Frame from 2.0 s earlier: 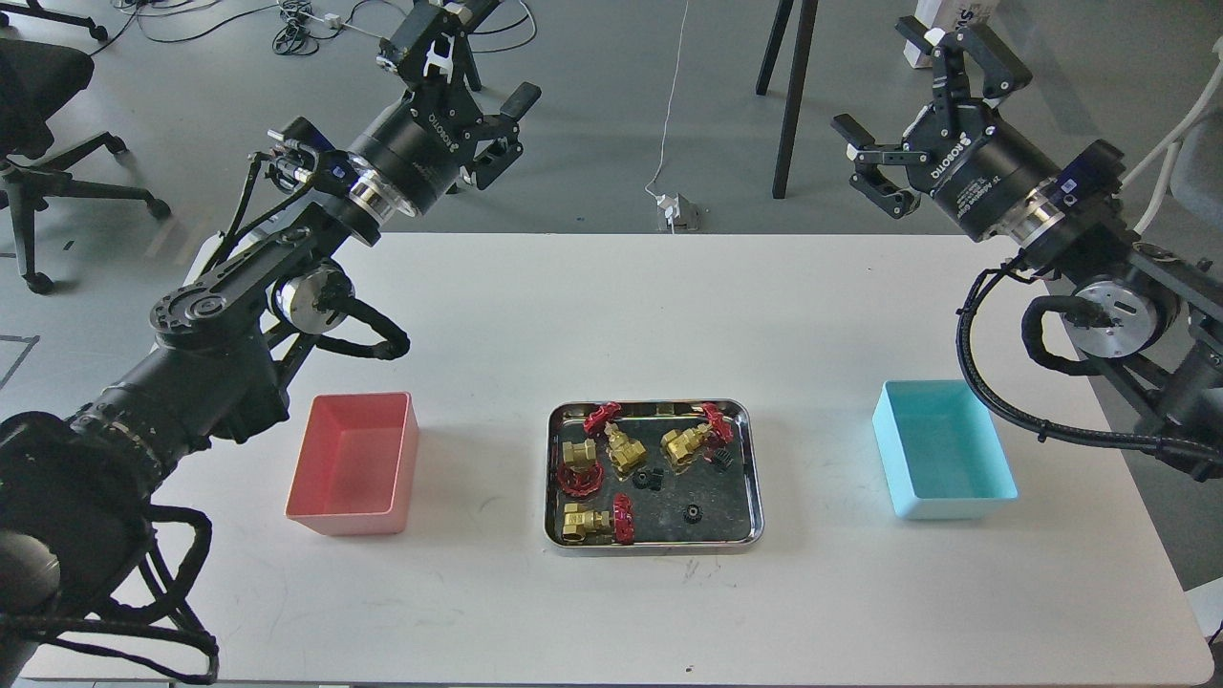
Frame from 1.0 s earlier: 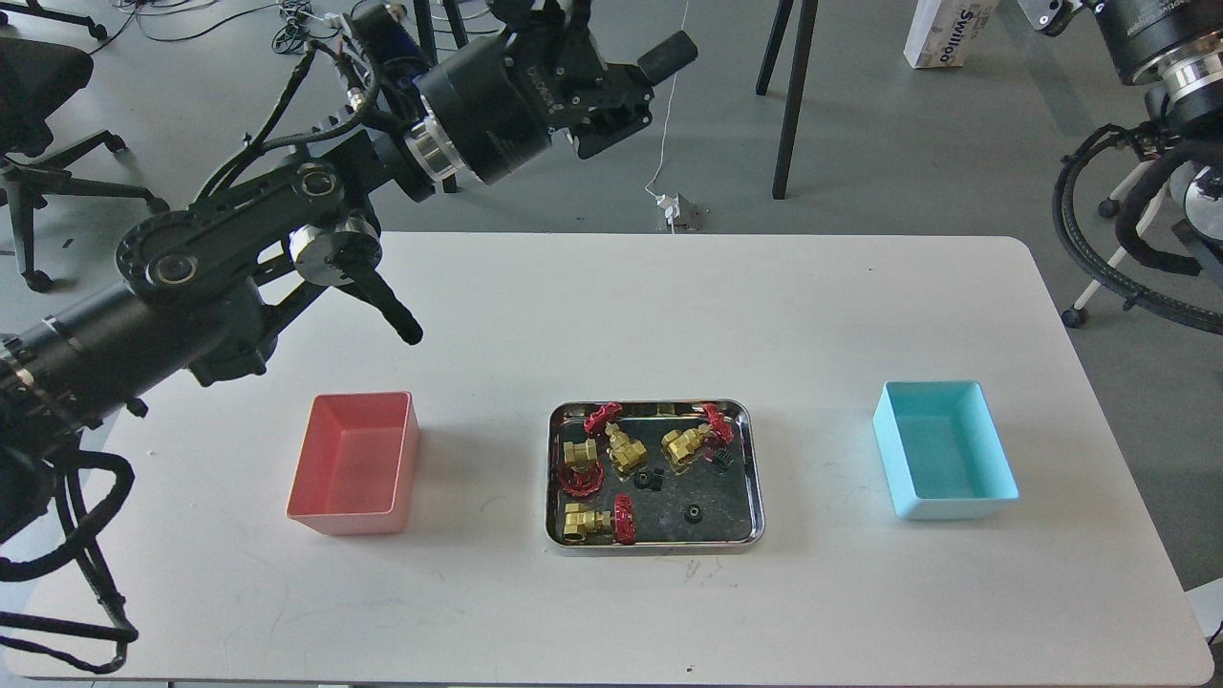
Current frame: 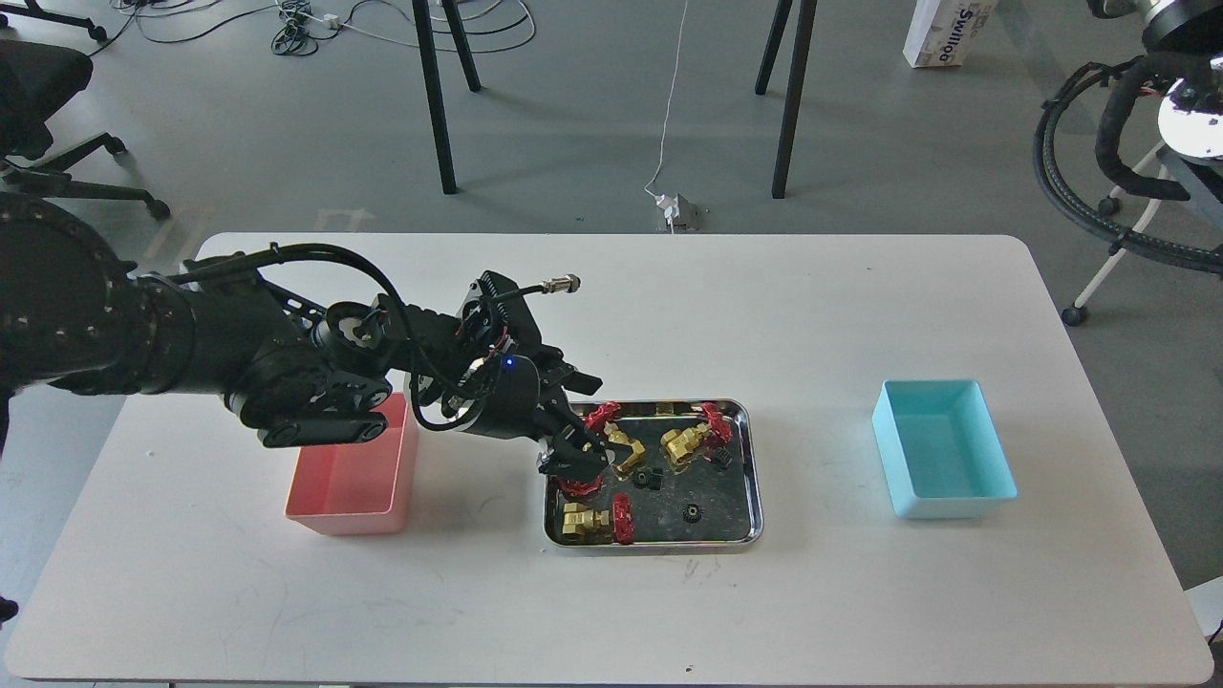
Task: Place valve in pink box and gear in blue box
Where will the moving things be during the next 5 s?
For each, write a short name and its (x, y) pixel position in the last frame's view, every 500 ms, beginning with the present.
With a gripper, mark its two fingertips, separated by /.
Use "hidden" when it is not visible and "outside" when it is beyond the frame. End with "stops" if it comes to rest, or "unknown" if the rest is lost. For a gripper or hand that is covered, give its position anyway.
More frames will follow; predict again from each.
brass valve with red handwheel: (579, 468) (579, 468) (579, 468) (580, 465) (579, 449) (563, 399) (423, 386) (342, 403) (349, 442) (357, 459) (354, 459)
robot's left gripper: (612, 460)/(581, 399) (579, 483)/(557, 435) (565, 480)/(546, 441) (565, 468)/(554, 446) (570, 462)/(565, 451) (557, 414)/(551, 404) (360, 350)/(351, 341) (312, 410)/(303, 401) (329, 451)/(320, 442) (344, 471)/(312, 441) (419, 245)/(378, 240)
robot's right gripper: outside outside outside outside outside outside outside outside outside outside (848, 15)/(855, 99)

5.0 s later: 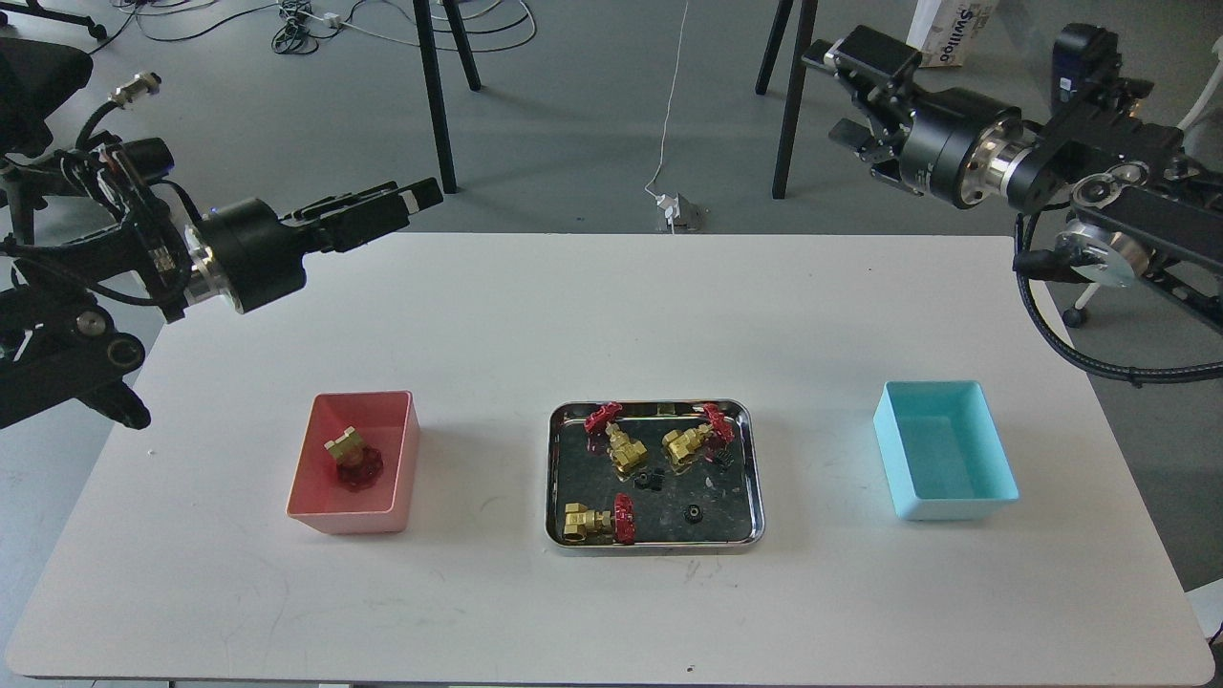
robot's left gripper: (428, 212)/(390, 217) (548, 21)/(574, 107) (561, 40)/(587, 124) (554, 67)/(580, 148) (548, 82)/(573, 162) (551, 92)/(575, 170) (550, 108)/(574, 184) (560, 112)/(583, 189) (557, 114)/(580, 190) (552, 122)/(576, 198) (549, 123)/(572, 198)
robot's right gripper: (808, 60)/(834, 128) (685, 492)/(736, 449) (699, 493)/(732, 460) (687, 484)/(724, 455) (691, 503)/(726, 473) (684, 522)/(719, 495) (683, 517)/(717, 492) (673, 514)/(704, 492) (679, 516)/(706, 495) (688, 507)/(711, 488) (686, 519)/(709, 499)

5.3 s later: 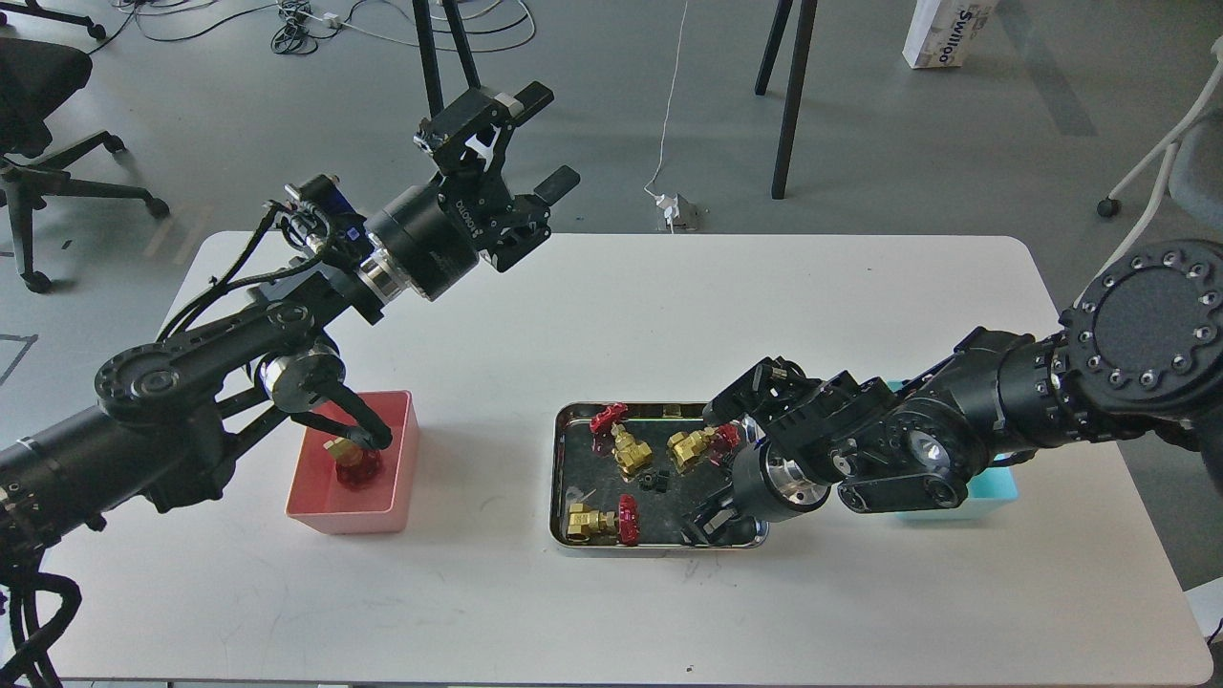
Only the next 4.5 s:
small black gear: hidden hidden hidden hidden hidden hidden (652, 480) (863, 399) hidden hidden
robot's left gripper: (551, 126)/(573, 201) (550, 127)/(572, 202) (550, 127)/(572, 202) (548, 132)/(570, 206) (552, 135)/(574, 209) (553, 138)/(575, 212) (561, 141)/(583, 215) (587, 146)/(609, 221) (588, 152)/(609, 226) (521, 119)/(545, 196)
robot's right gripper: (690, 522)/(711, 503) (699, 517)/(712, 506) (695, 519)/(712, 504) (691, 525)/(711, 507) (693, 517)/(712, 501) (696, 513)/(705, 506) (661, 475)/(668, 468) (923, 381)/(933, 381) (922, 406)/(973, 407) (939, 75)/(944, 155)

